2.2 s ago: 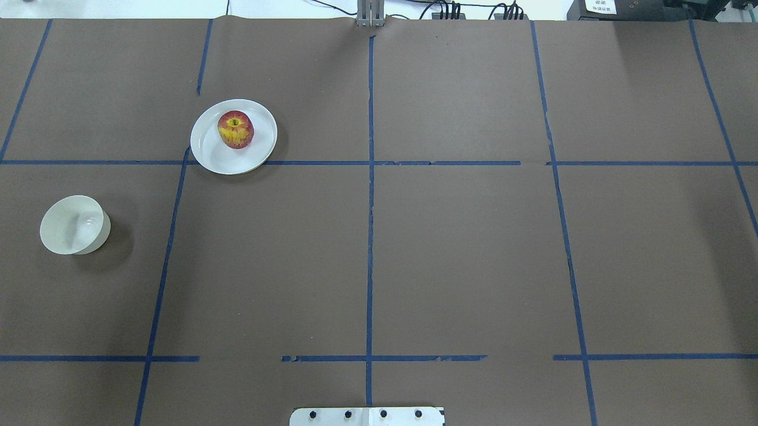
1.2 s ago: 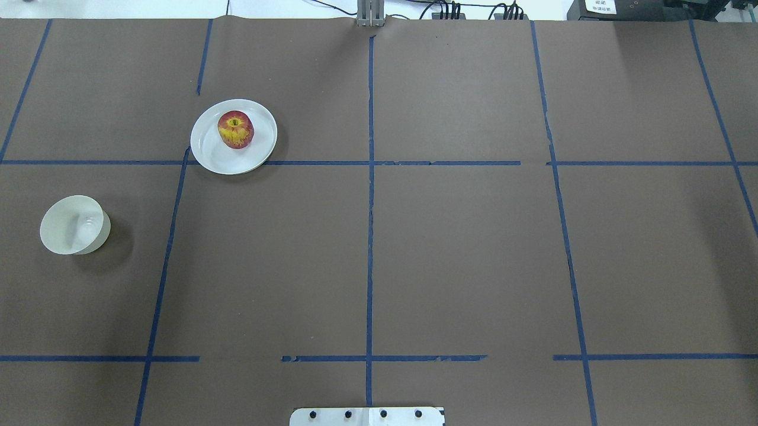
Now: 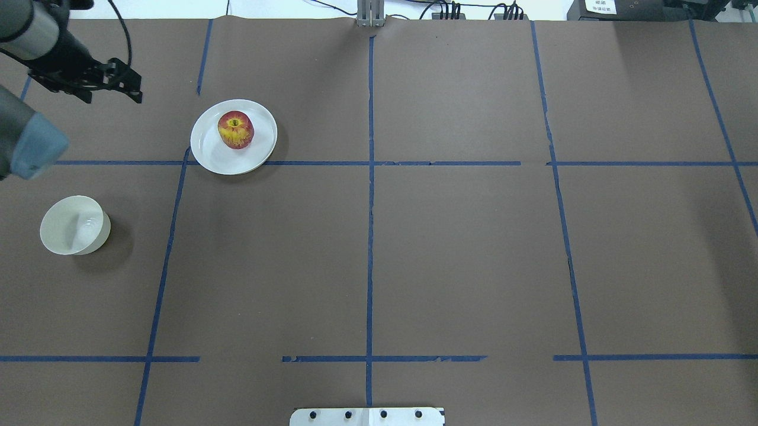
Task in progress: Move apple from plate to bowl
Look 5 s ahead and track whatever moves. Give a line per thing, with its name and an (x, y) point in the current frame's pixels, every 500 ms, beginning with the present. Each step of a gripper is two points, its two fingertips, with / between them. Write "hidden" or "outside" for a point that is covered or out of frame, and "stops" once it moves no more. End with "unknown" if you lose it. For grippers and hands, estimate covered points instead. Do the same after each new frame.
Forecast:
red and yellow apple: (236, 129) (236, 129) (236, 129) (236, 129) (236, 129) (226, 119) (185, 111) (112, 138) (39, 164) (48, 202) (59, 217)
robot's left gripper: (90, 98)/(137, 99) (173, 112)/(217, 109) (201, 119)/(243, 113) (213, 132)/(253, 126) (217, 140)/(255, 134) (221, 135)/(251, 130) (175, 106)/(208, 101) (85, 118)/(124, 119) (22, 174)/(61, 173) (37, 210)/(72, 209) (53, 232)/(86, 231)

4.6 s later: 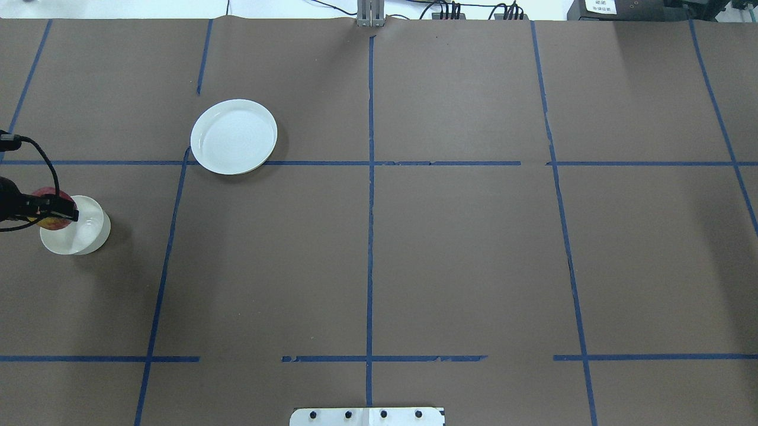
red and yellow apple: (51, 208) (61, 219) (70, 228) stops
robot's left gripper: (40, 216)/(75, 214) (54, 234)/(87, 233) (57, 235)/(90, 234) (53, 233)/(93, 232) (39, 222)/(83, 224) outside outside outside stops

